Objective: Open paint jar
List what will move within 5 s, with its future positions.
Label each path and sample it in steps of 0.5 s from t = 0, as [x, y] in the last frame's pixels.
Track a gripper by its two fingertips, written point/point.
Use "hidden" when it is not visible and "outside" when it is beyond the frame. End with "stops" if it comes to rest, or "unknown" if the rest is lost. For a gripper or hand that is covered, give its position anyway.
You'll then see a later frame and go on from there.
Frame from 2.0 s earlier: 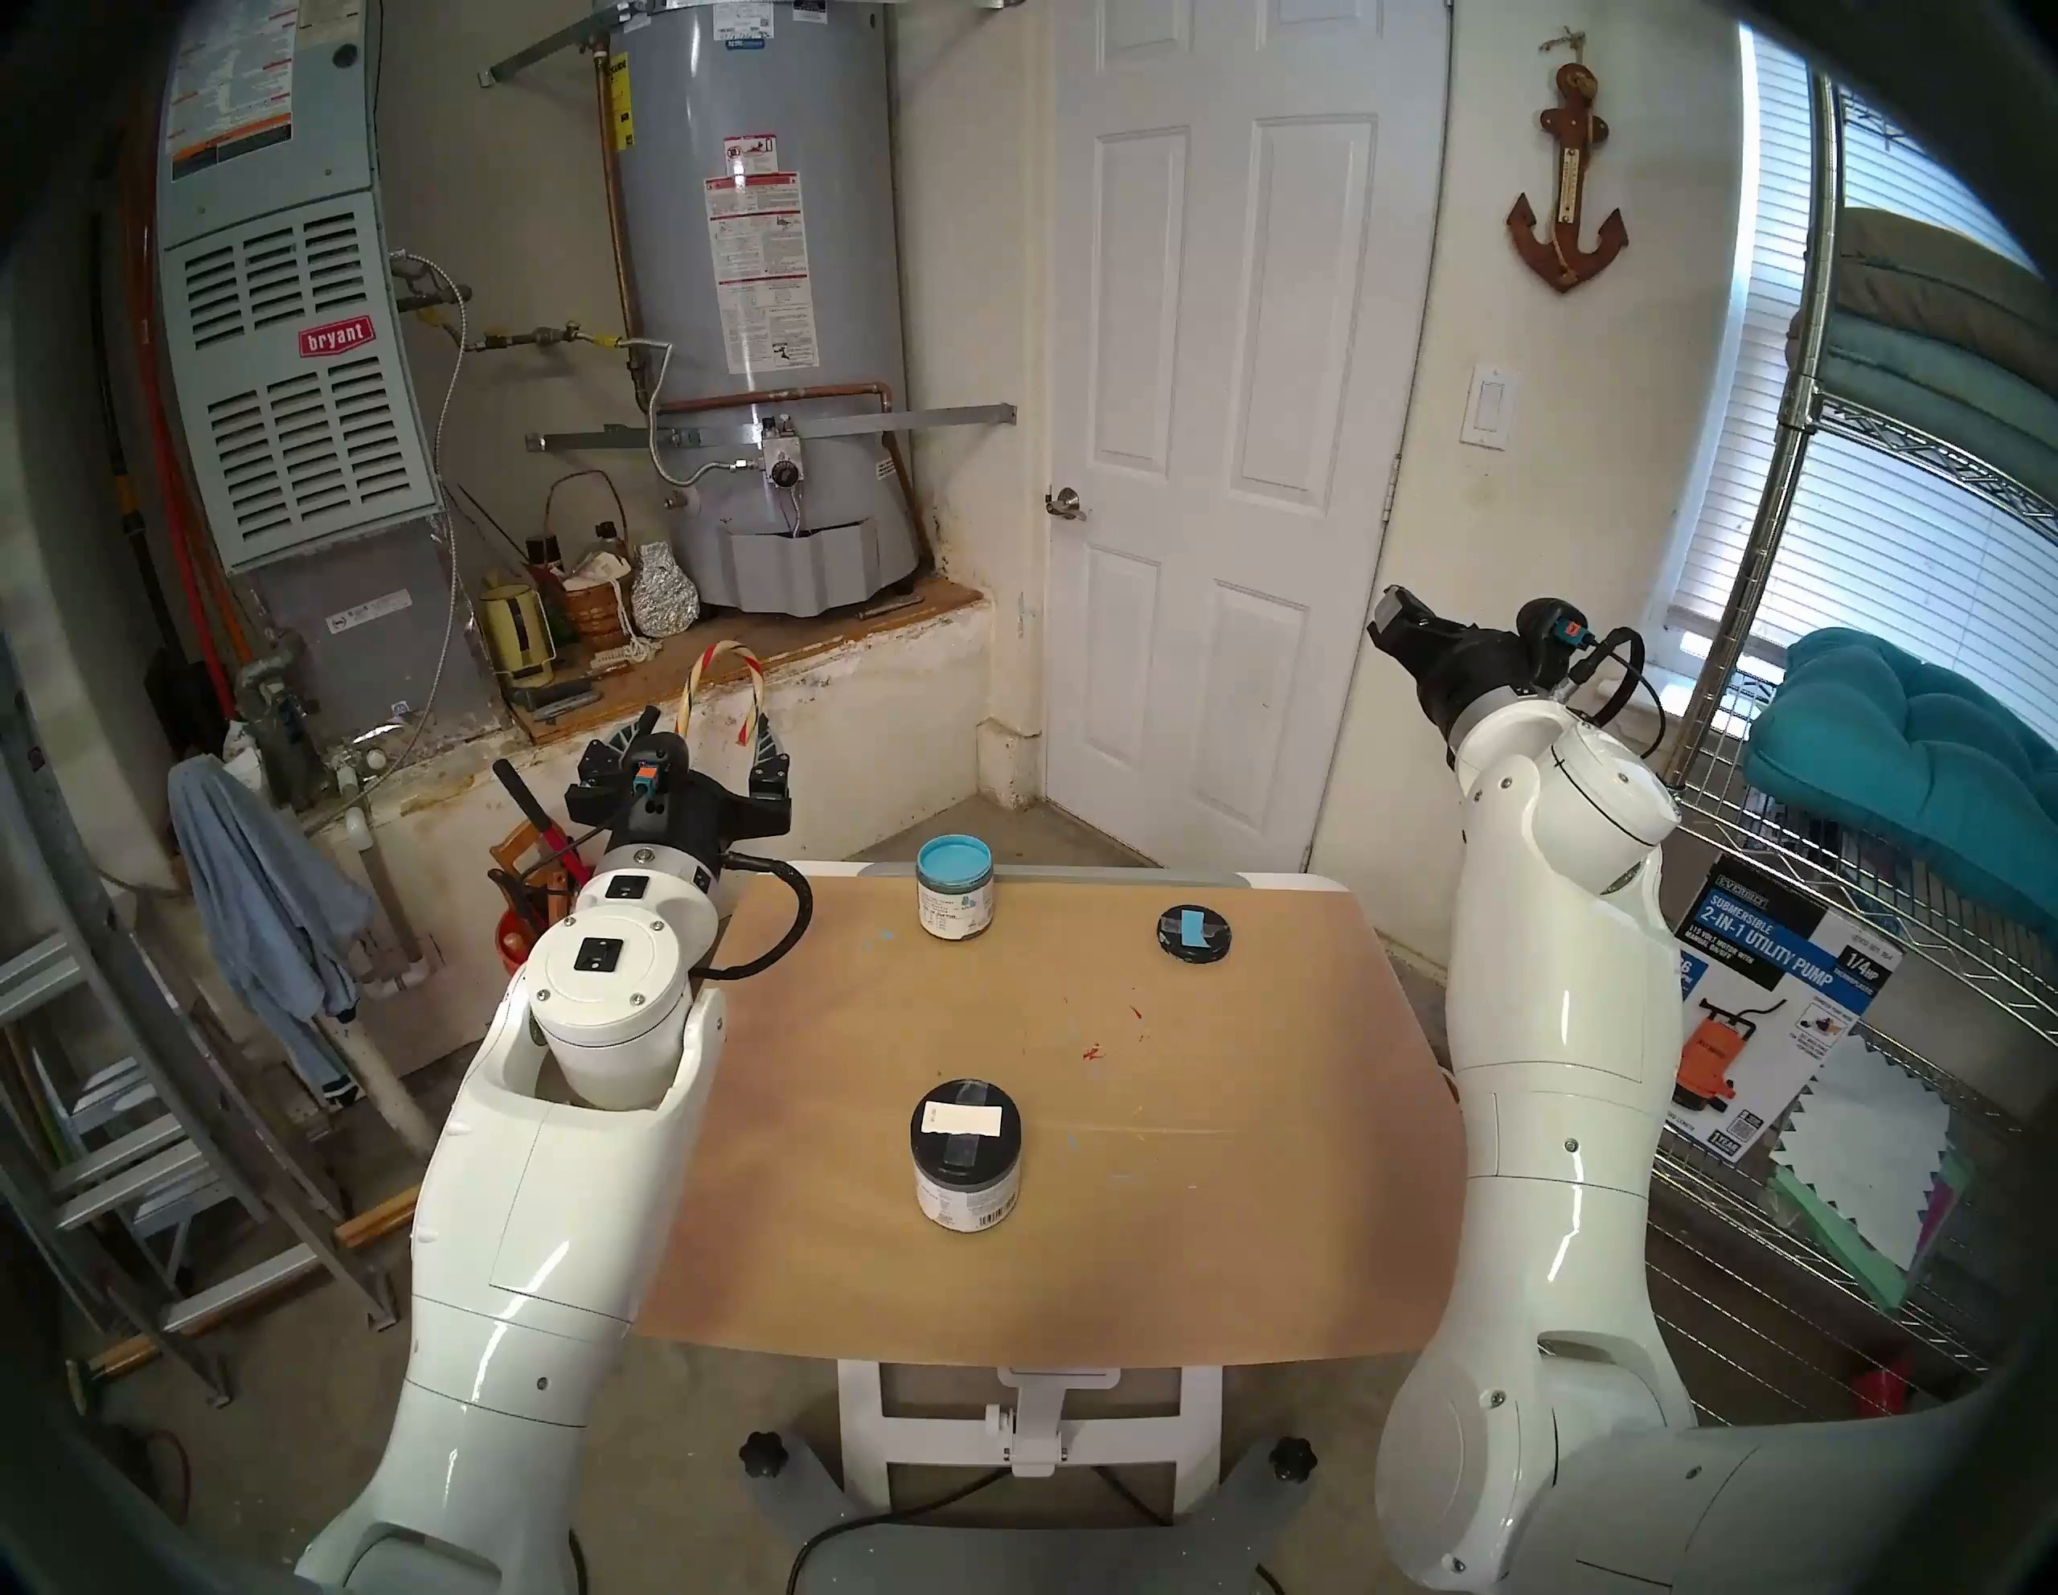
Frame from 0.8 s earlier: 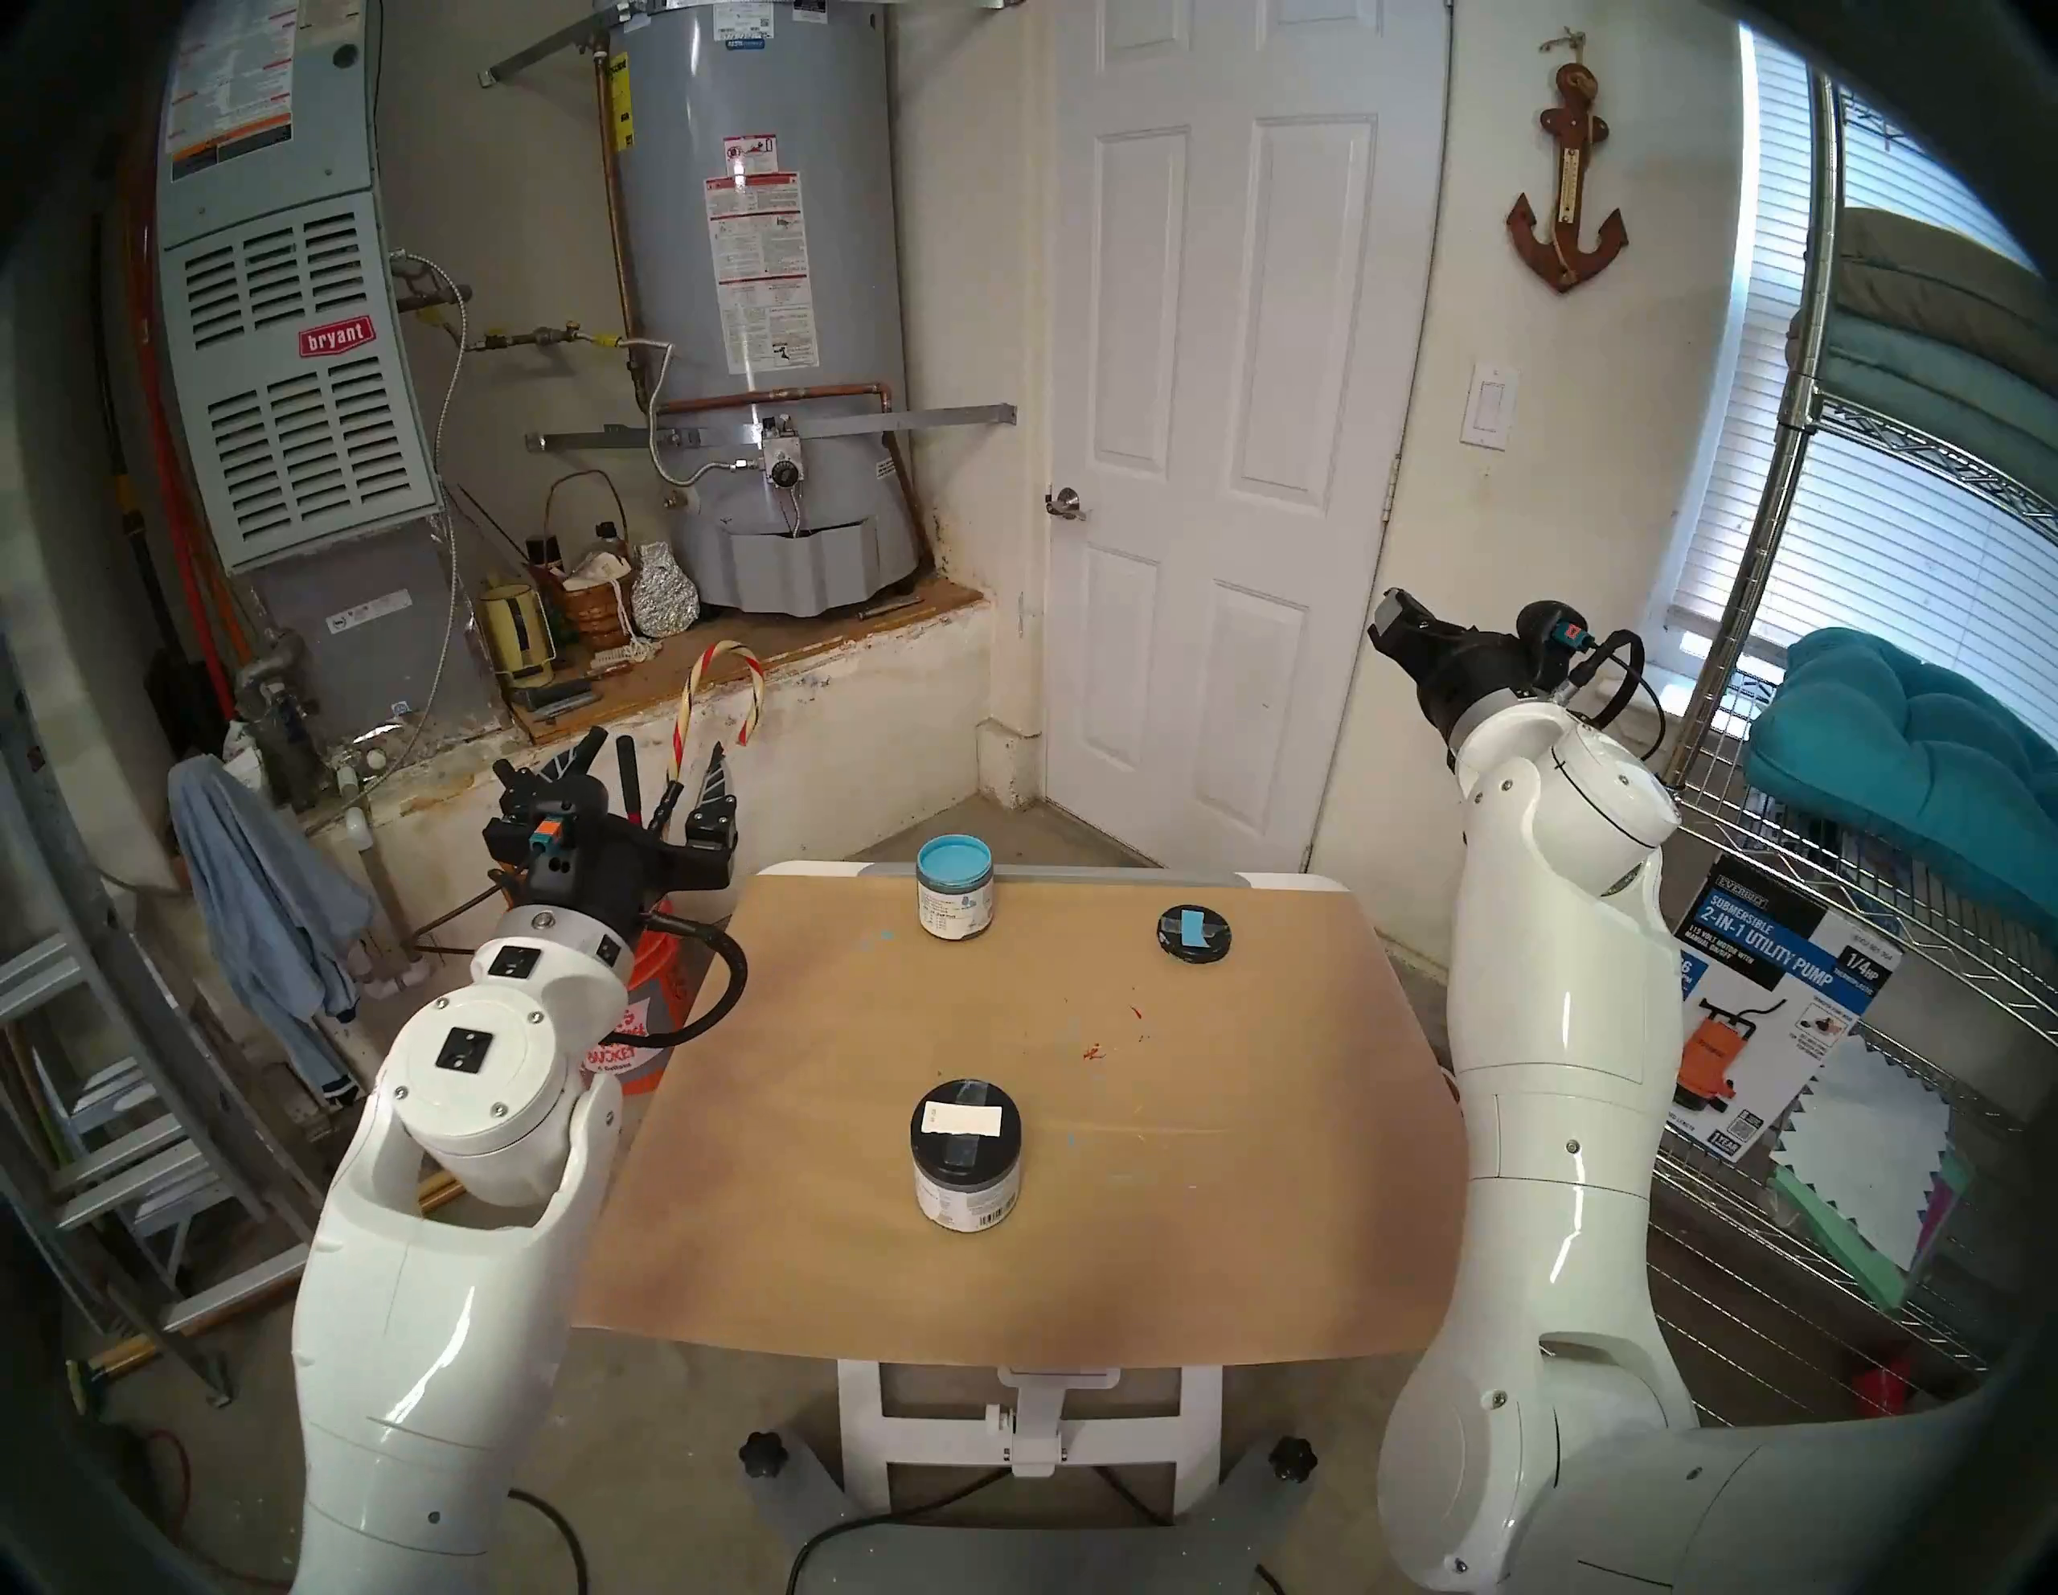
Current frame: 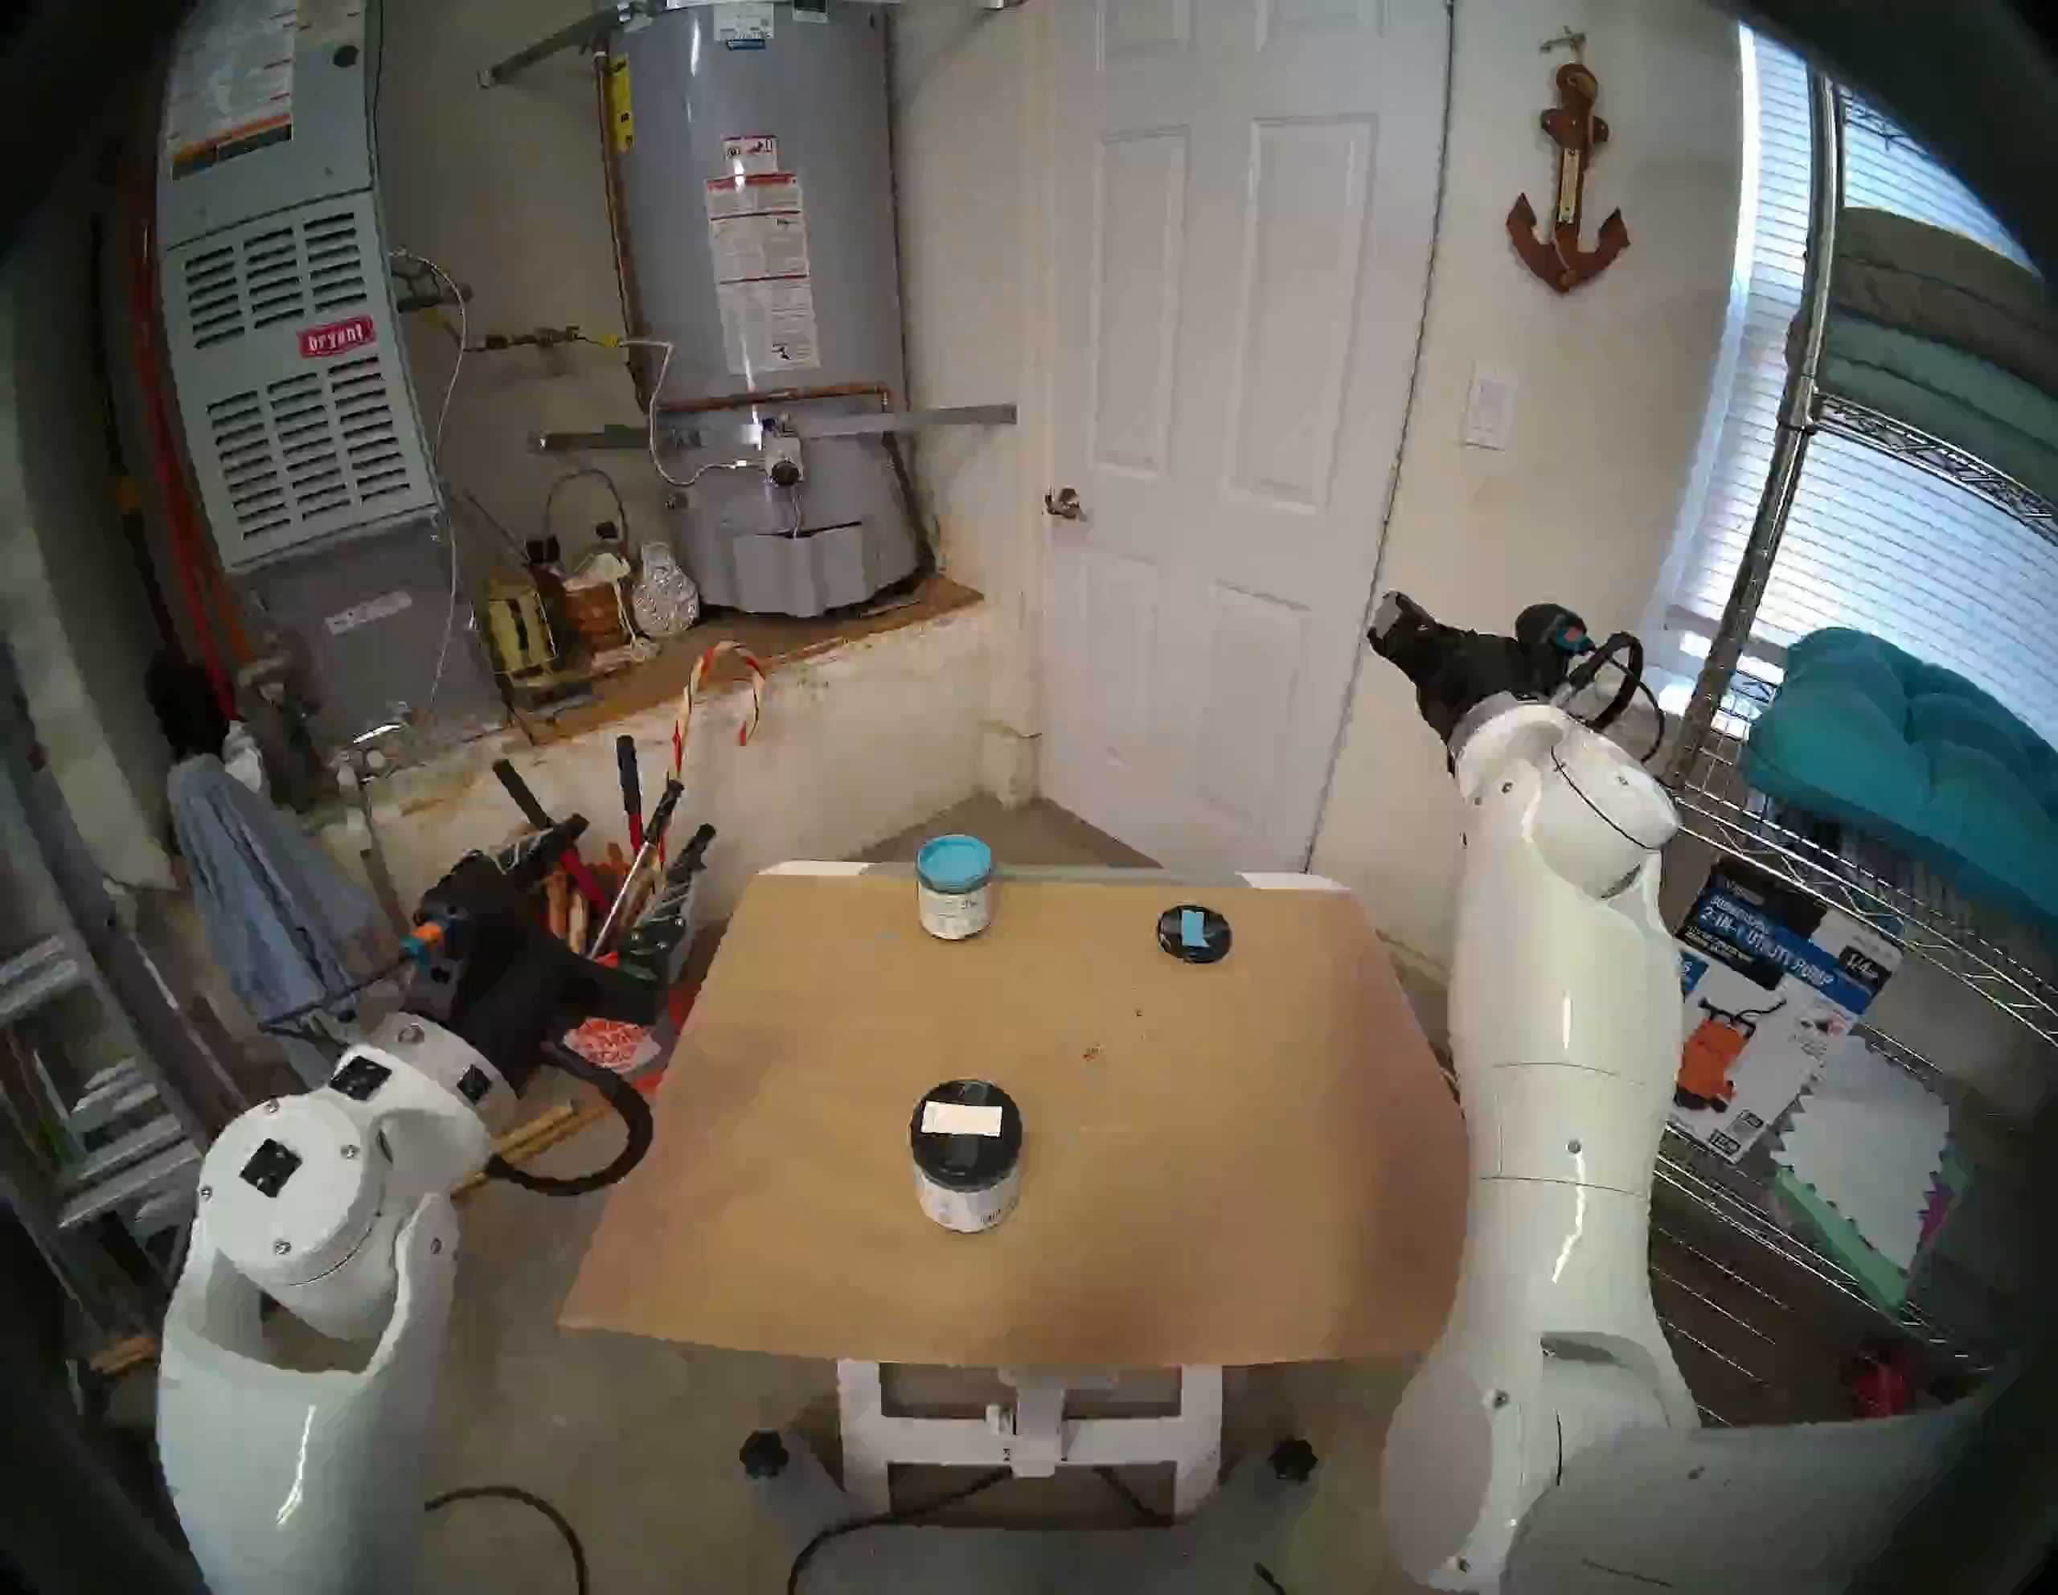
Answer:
robot's left gripper: [583, 827]/[694, 861] [617, 979]/[713, 1030] [684, 1072]/[759, 1149] [724, 1045]/[796, 1128] [743, 1048]/[811, 1134] [751, 1053]/[816, 1143] [742, 1079]/[804, 1176] [741, 1102]/[799, 1205] [740, 1105]/[796, 1206] [739, 1098]/[795, 1194] [830, 1092]/[894, 1166]

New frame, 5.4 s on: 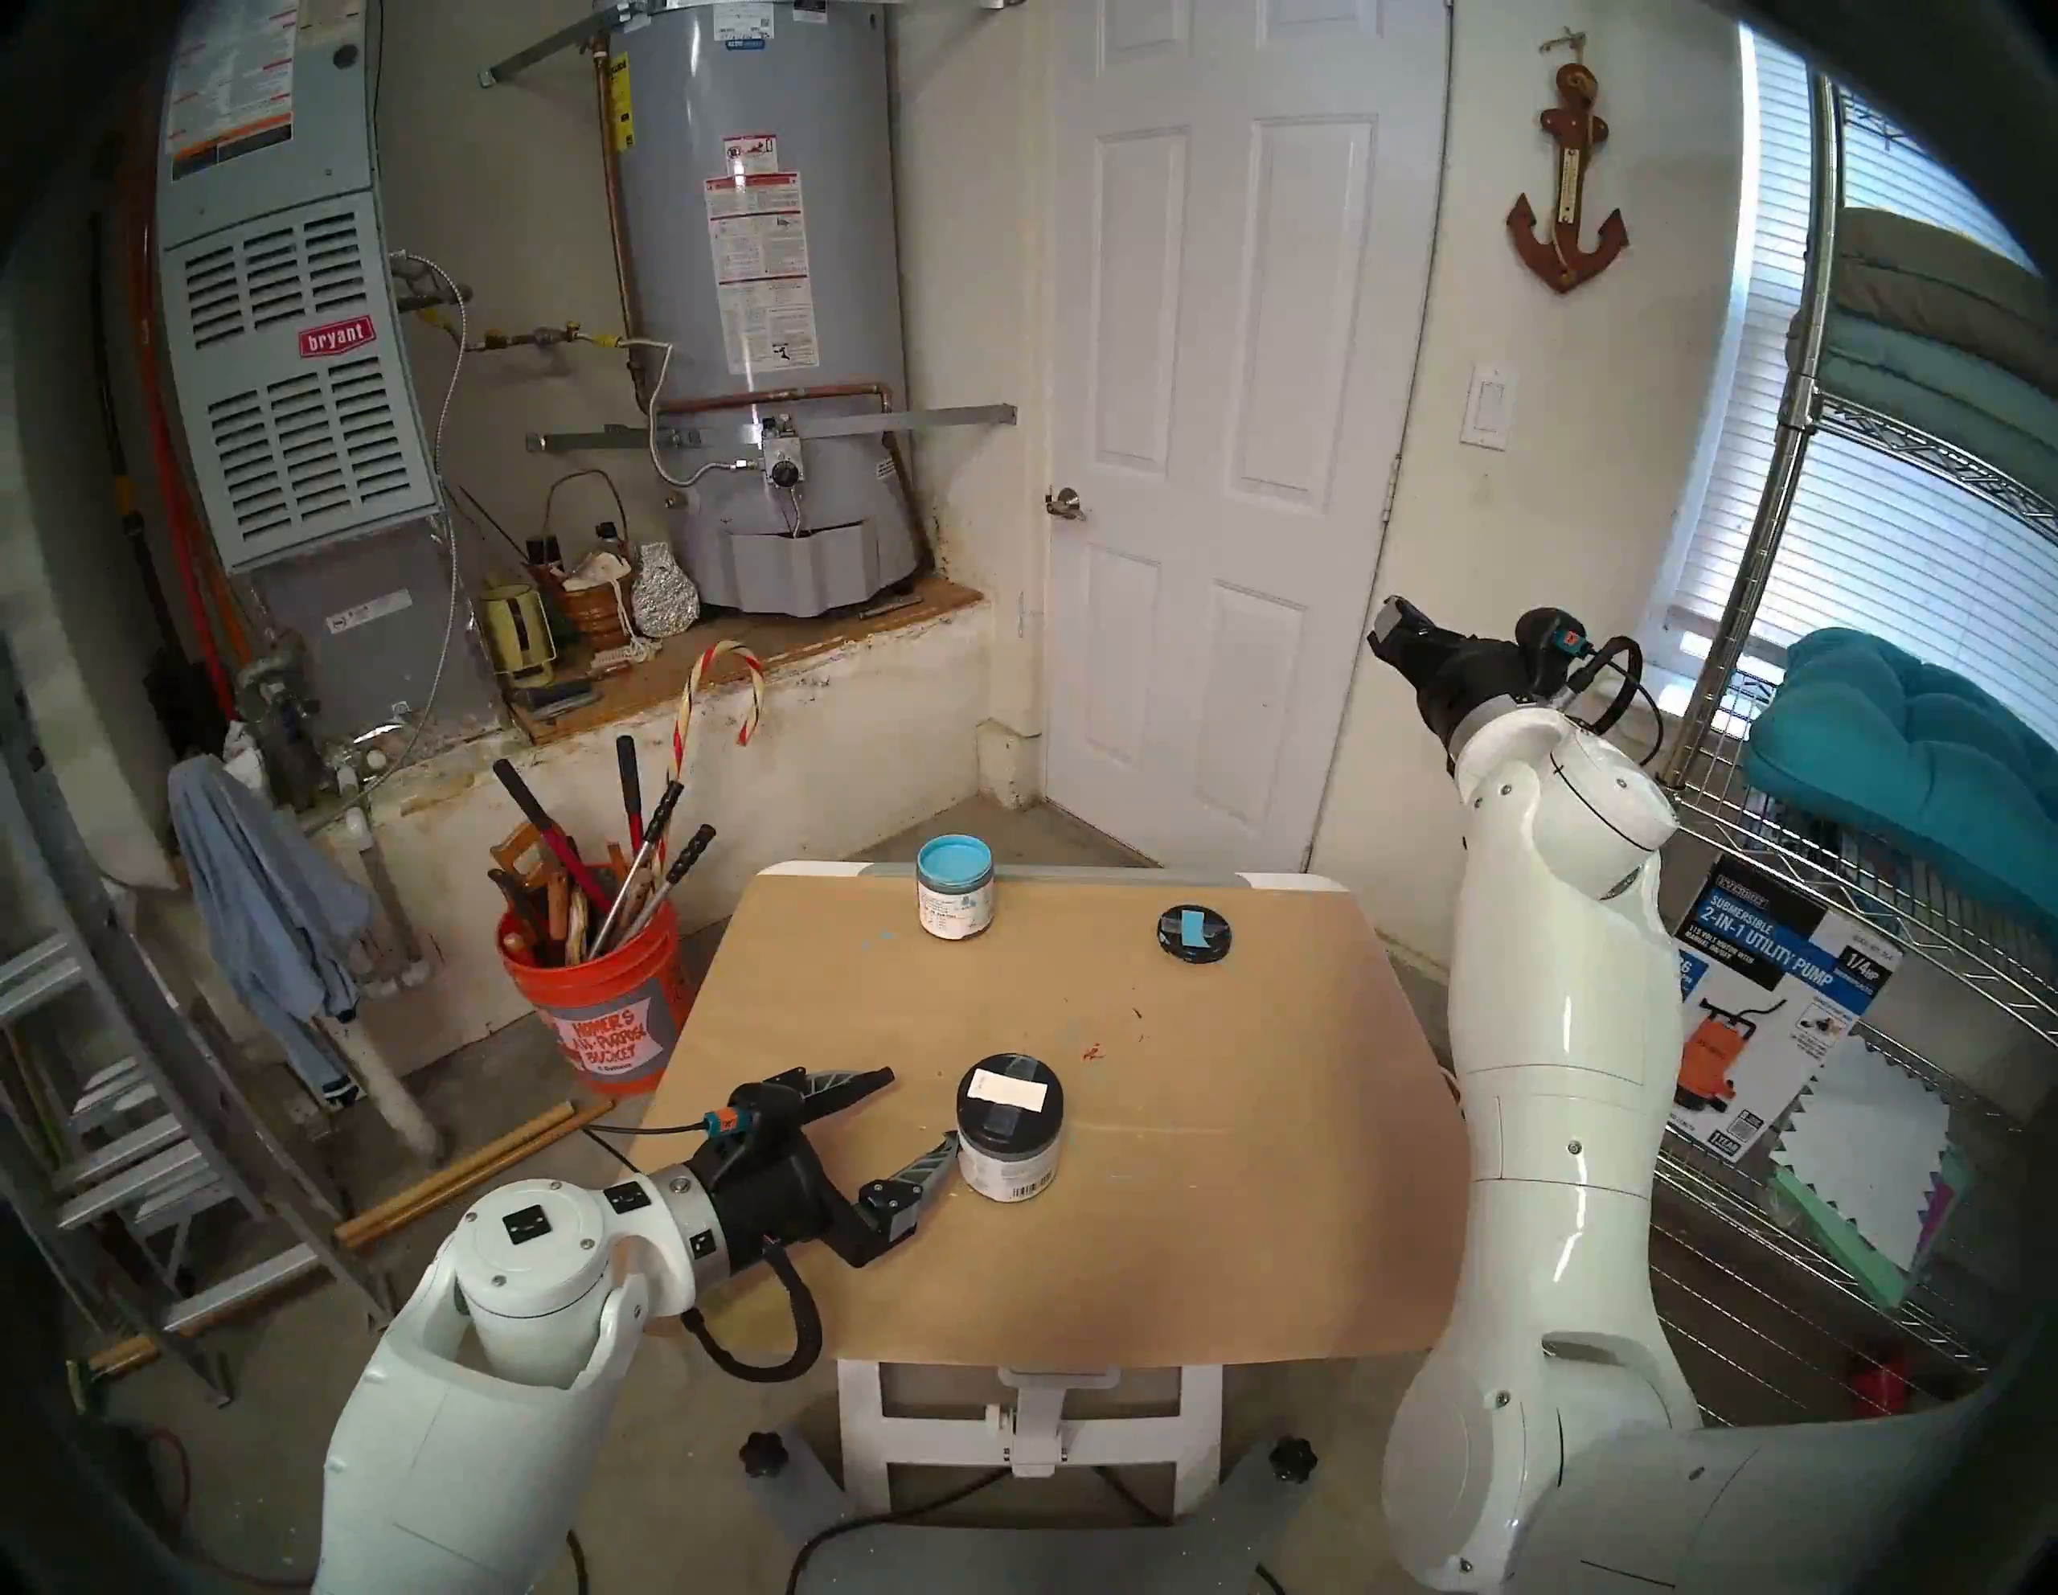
white paint jar with black lid: [1010, 1125] [1010, 1125] [1010, 1125] [1010, 1125] [1014, 1123] [1024, 1117] [1033, 1111] [1048, 1100] [1055, 1090] [1058, 1071] [1058, 1074]
robot's left gripper: [888, 1079]/[956, 1142] [892, 1046]/[955, 1105] [915, 1027]/[970, 1087] [915, 1004]/[963, 1067] [904, 1029]/[947, 1099] [919, 1065]/[957, 1143] [966, 1085]/[1000, 1164] [1007, 1075]/[1040, 1153] [1029, 1060]/[1062, 1139] [1048, 1044]/[1084, 1121] [1061, 1042]/[1096, 1120]

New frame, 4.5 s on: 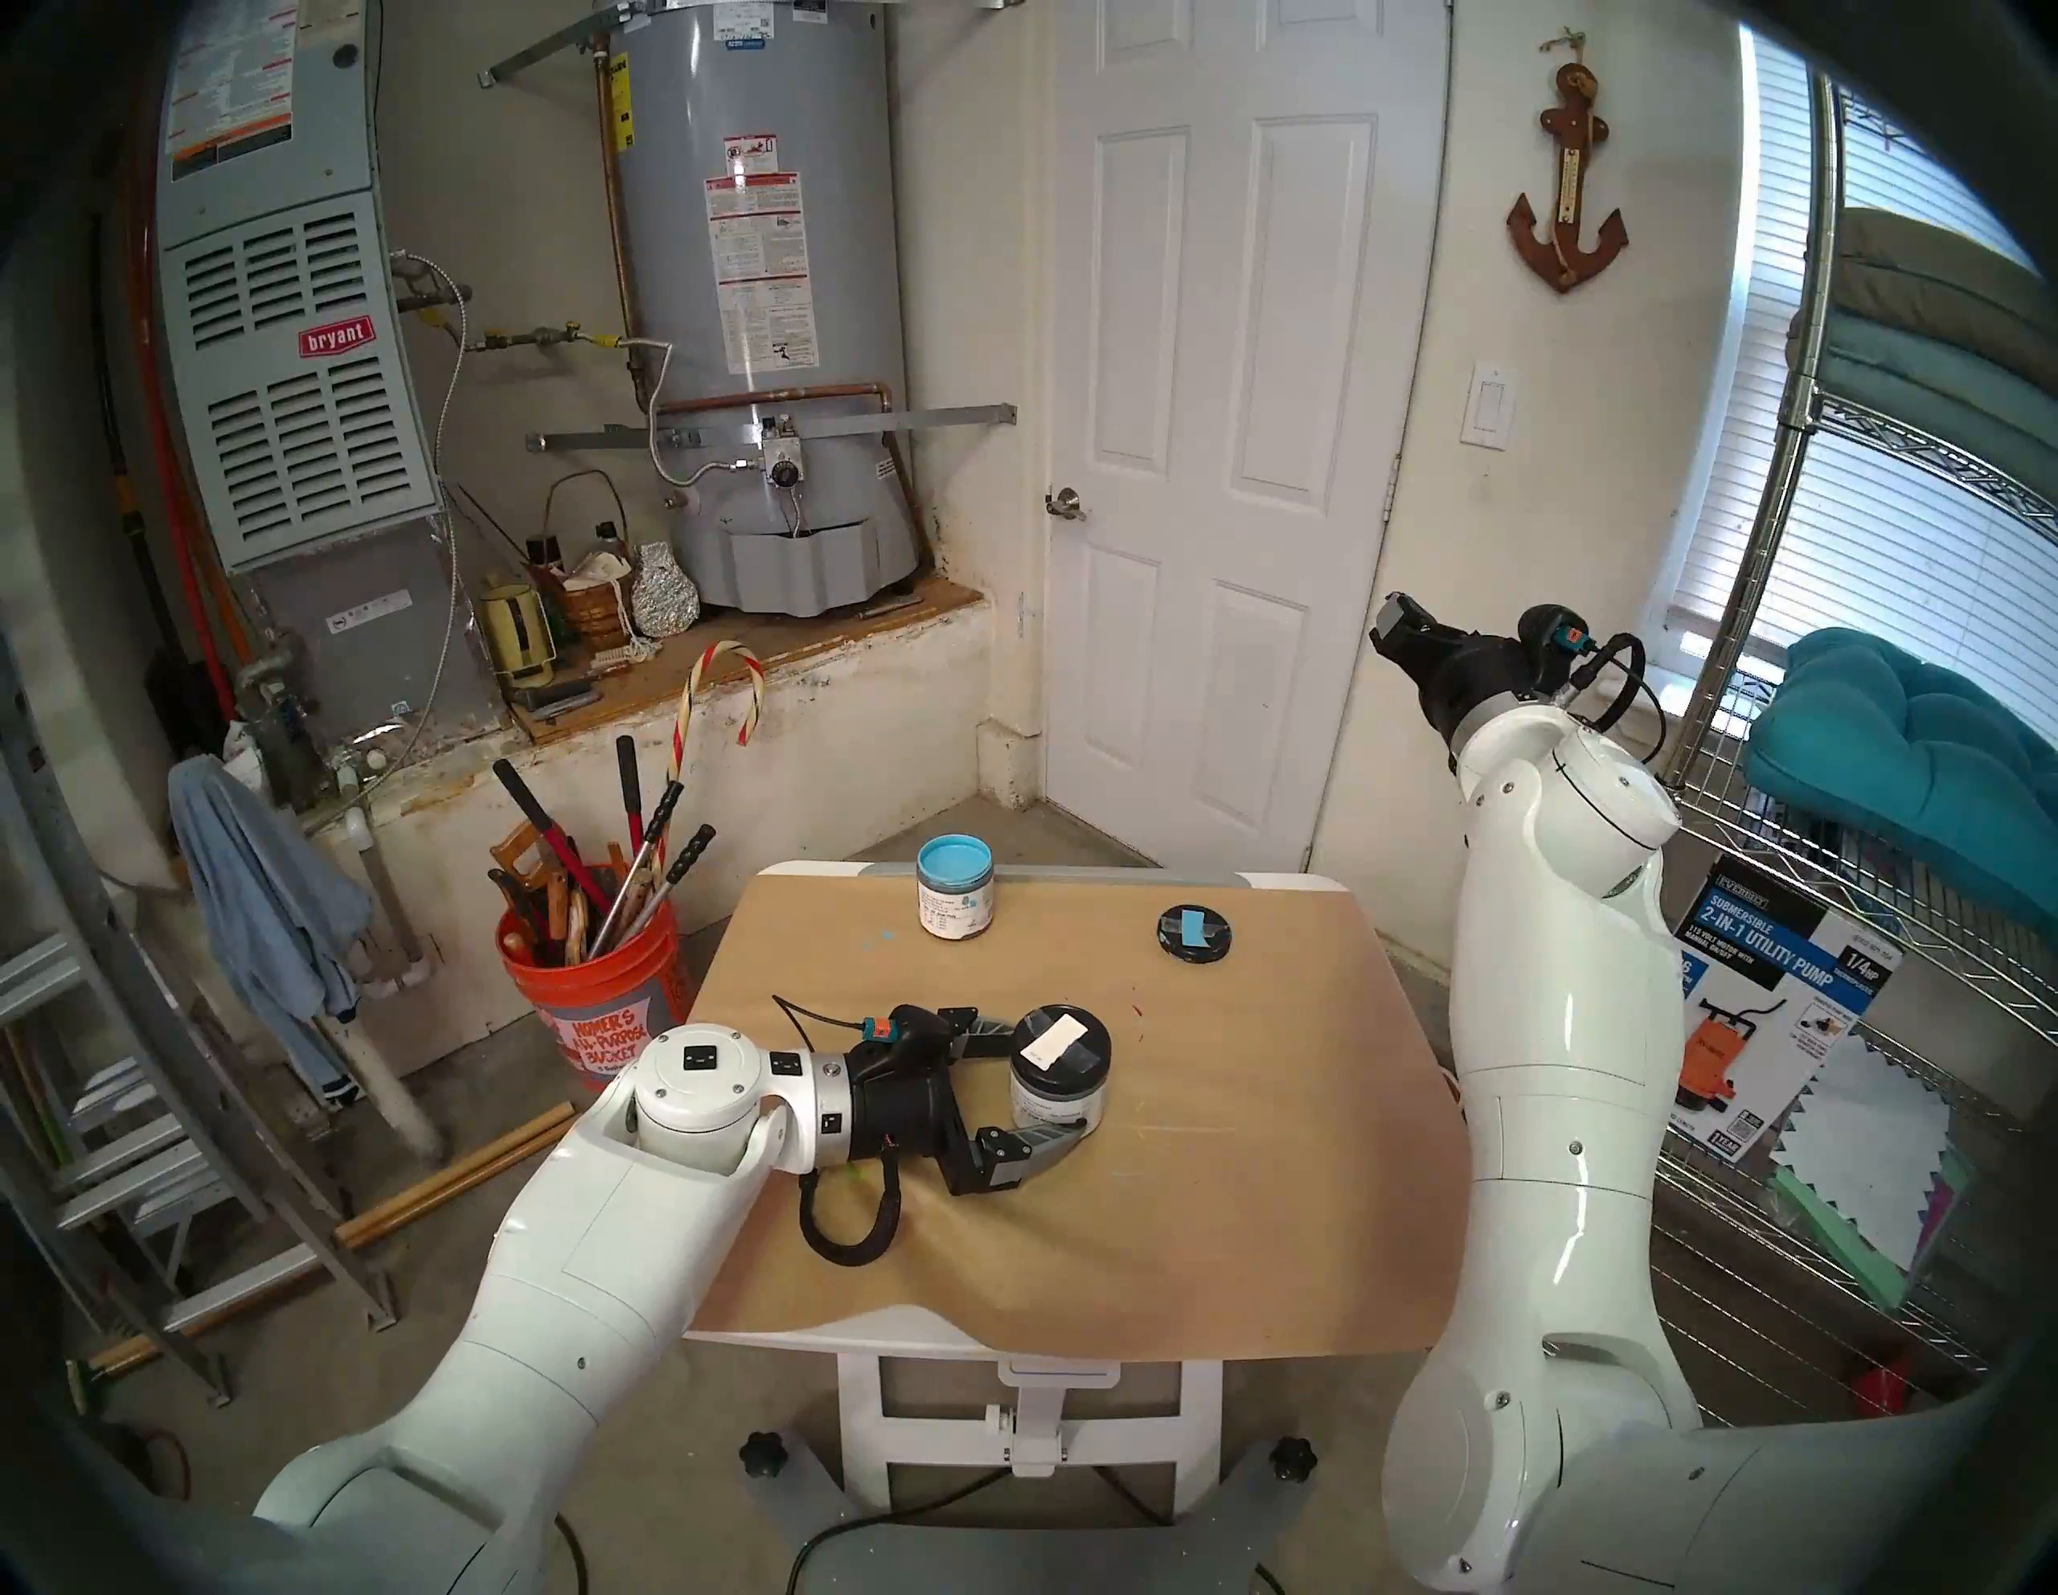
white paint jar with black lid: [1058, 1071] [1058, 1074] [1058, 1081] [1058, 1087] [1058, 1088] [1054, 1090] [1036, 1088] [1016, 1088] [994, 1089] [972, 1090] [965, 1090]
robot's left gripper: [1048, 1044]/[1084, 1121] [1061, 1042]/[1096, 1120] [1042, 1064]/[1074, 1143] [1043, 1062]/[1078, 1139] [1060, 1059]/[1095, 1137] [1069, 1060]/[1104, 1137] [1060, 1075]/[1083, 1128] [1026, 1073]/[1051, 1128] [1000, 1092]/[1026, 1143] [985, 1073]/[1012, 1121] [981, 1069]/[1008, 1116]

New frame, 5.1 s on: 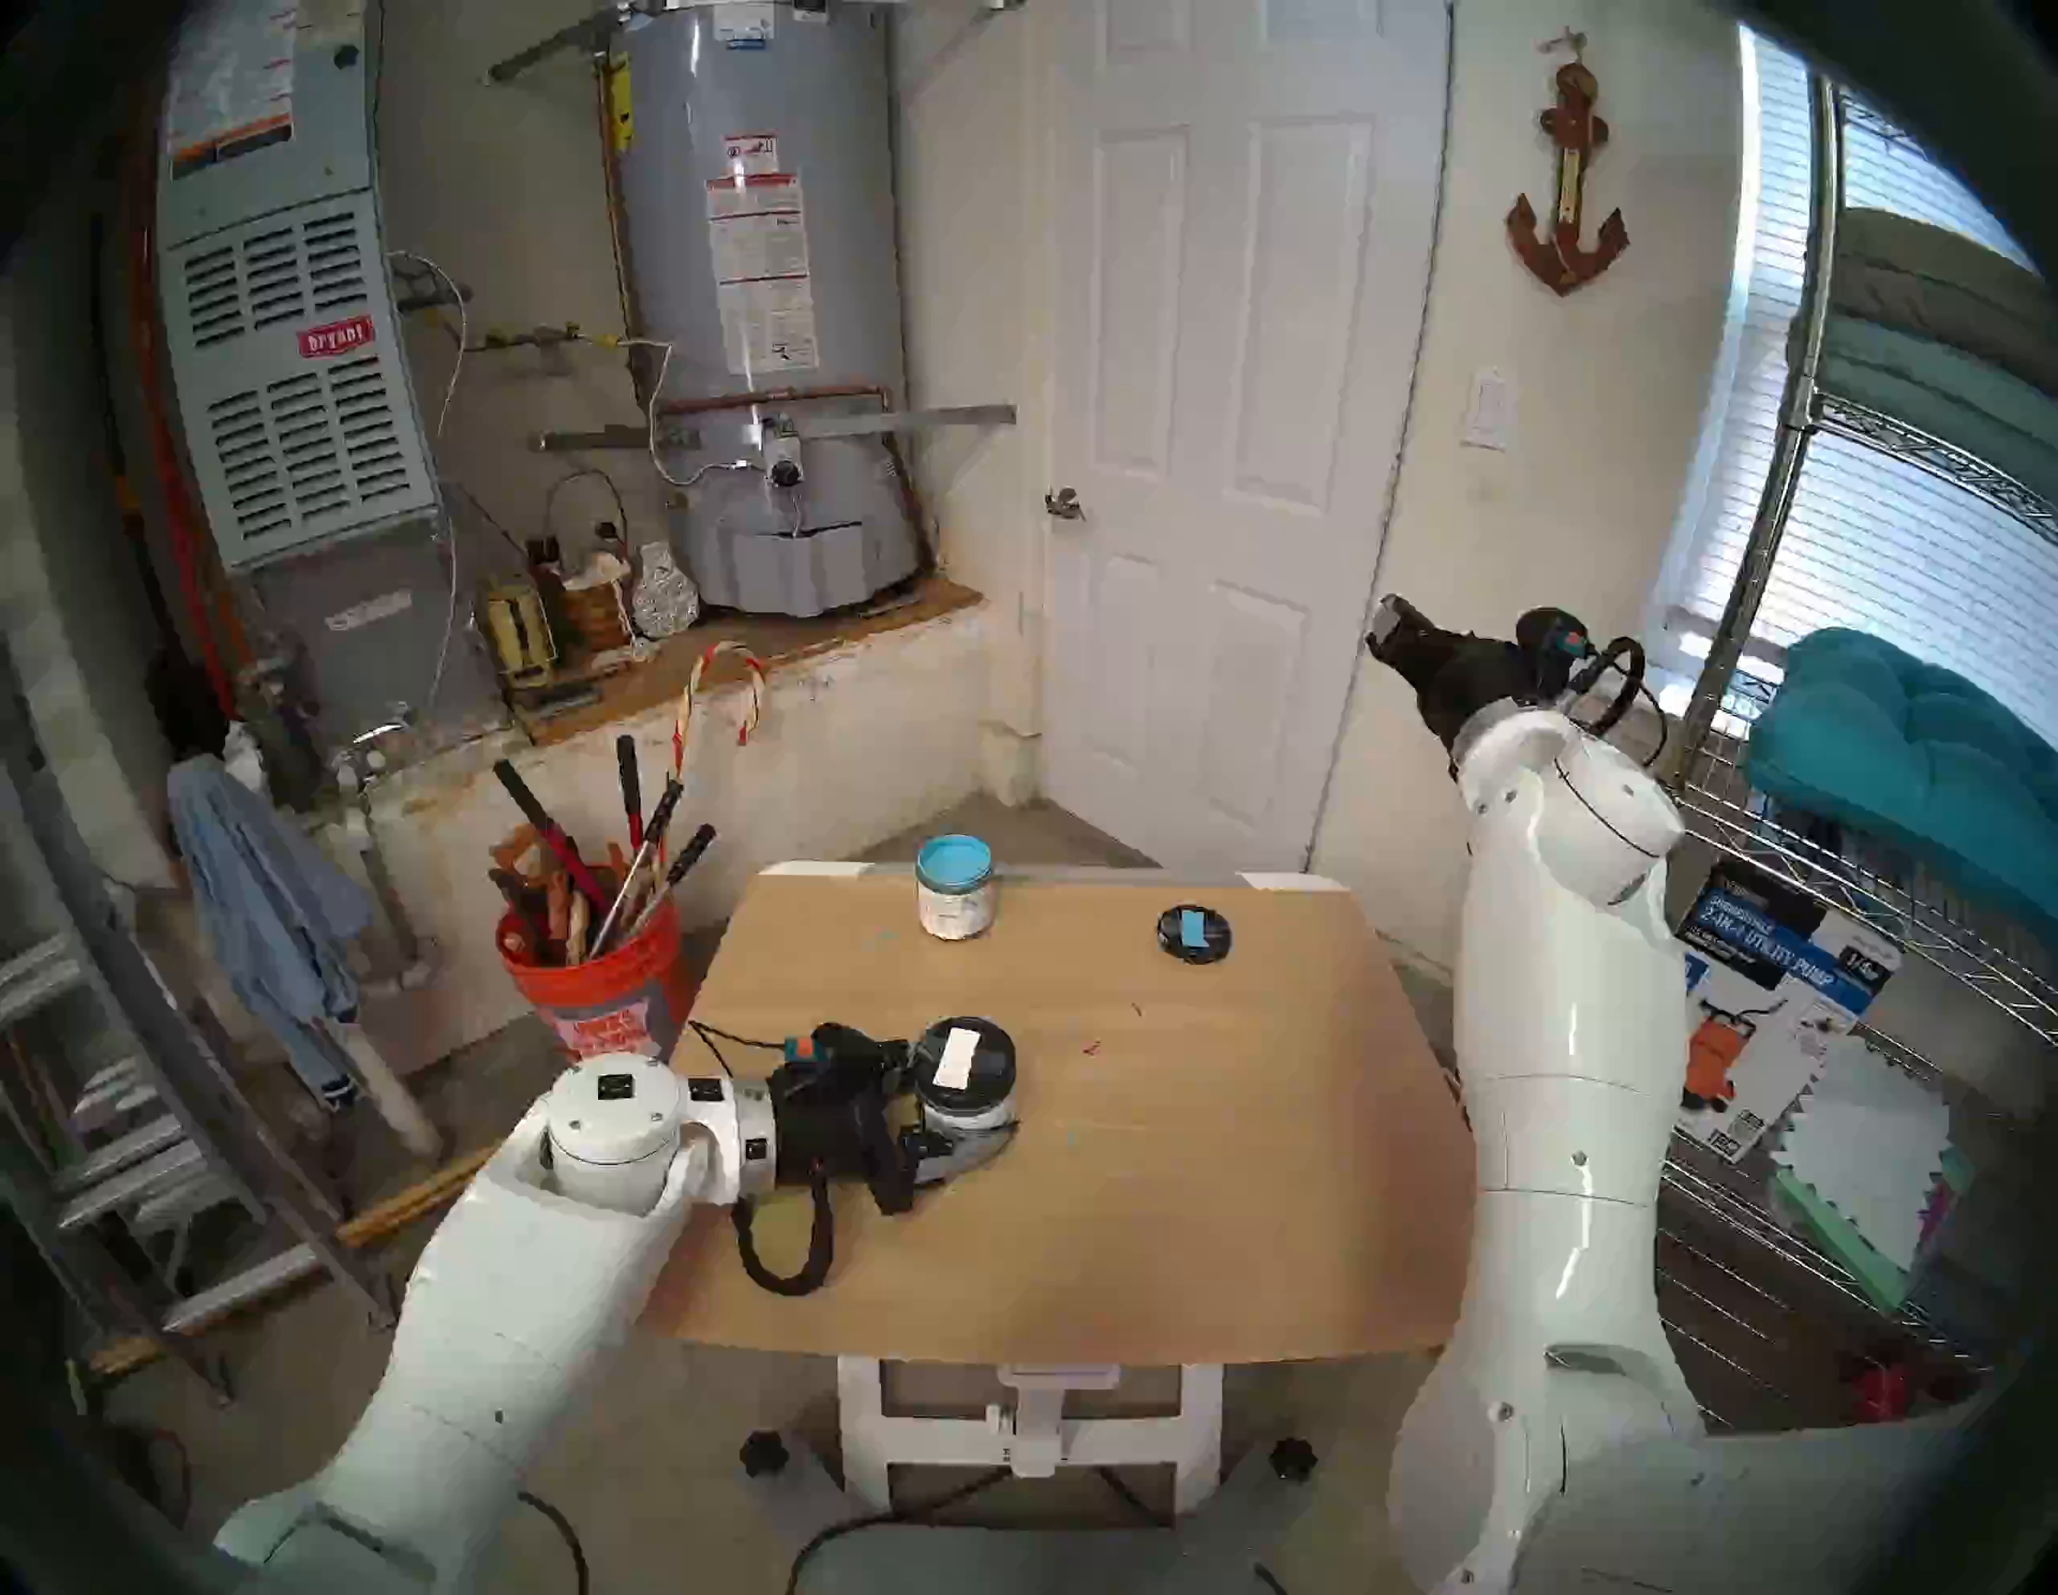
white paint jar with black lid: [965, 1090] [965, 1100] [978, 1113] [982, 1117] stops
robot's left gripper: [981, 1070]/[1007, 1118] [983, 1078]/[1008, 1128] [995, 1093]/[1021, 1143] [998, 1096]/[1024, 1146] [1007, 1100]/[1032, 1151] stops
robot's right gripper: [1466, 637]/[1392, 594] [1398, 679]/[1325, 651] [1302, 755]/[1236, 745] [1216, 836]/[1161, 849] [1140, 907]/[1097, 941] [1108, 963]/[1063, 1037] [1088, 1020]/[1046, 1123] [1029, 1044]/[985, 1153] [1017, 1038]/[969, 1140] [1005, 1042]/[954, 1139] [1005, 1040]/[953, 1135]

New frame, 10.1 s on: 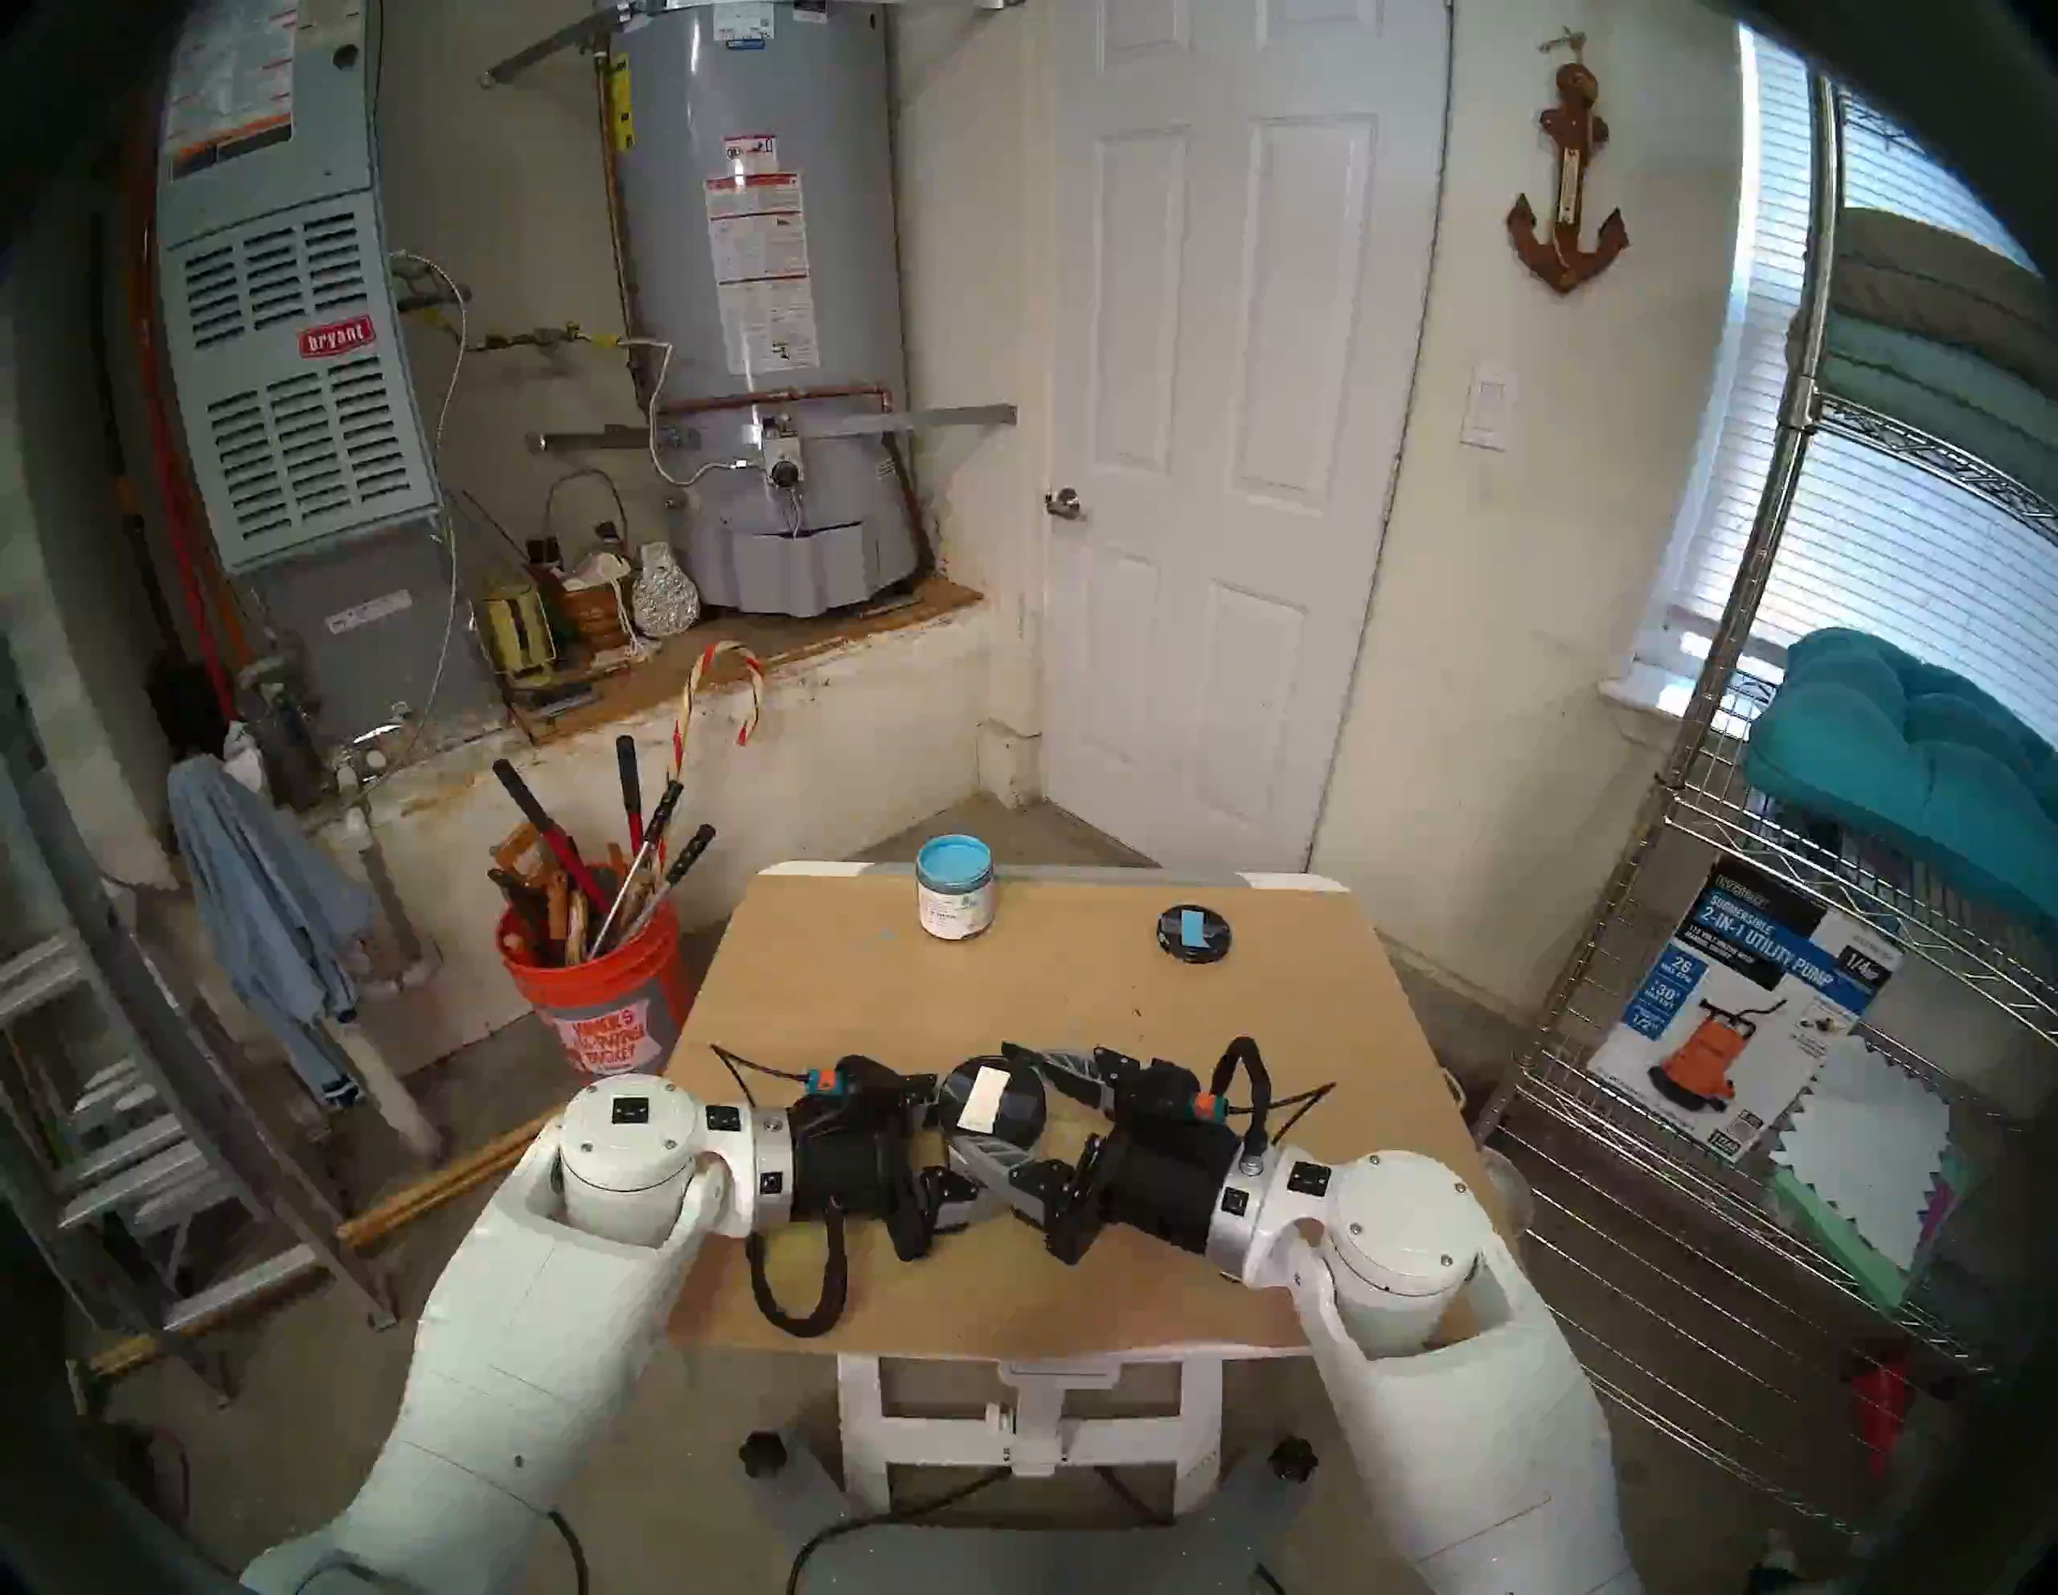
robot's left gripper: [1011, 1110]/[1035, 1162] [1006, 1115]/[1029, 1168] [1006, 1114]/[1028, 1168] [1006, 1115]/[1029, 1168] [1006, 1115]/[1029, 1169] [1004, 1117]/[1027, 1170] [1005, 1128]/[1025, 1184] [1004, 1132]/[1019, 1188] stops
robot's right gripper: [1011, 1055]/[951, 1135] [1002, 1055]/[965, 1106] [1002, 1060]/[953, 1134] [1005, 1056]/[948, 1139] [997, 1060]/[938, 1141] [987, 1073]/[948, 1130] [982, 1087]/[952, 1145] [975, 1092]/[952, 1148] [976, 1101]/[959, 1157] stops

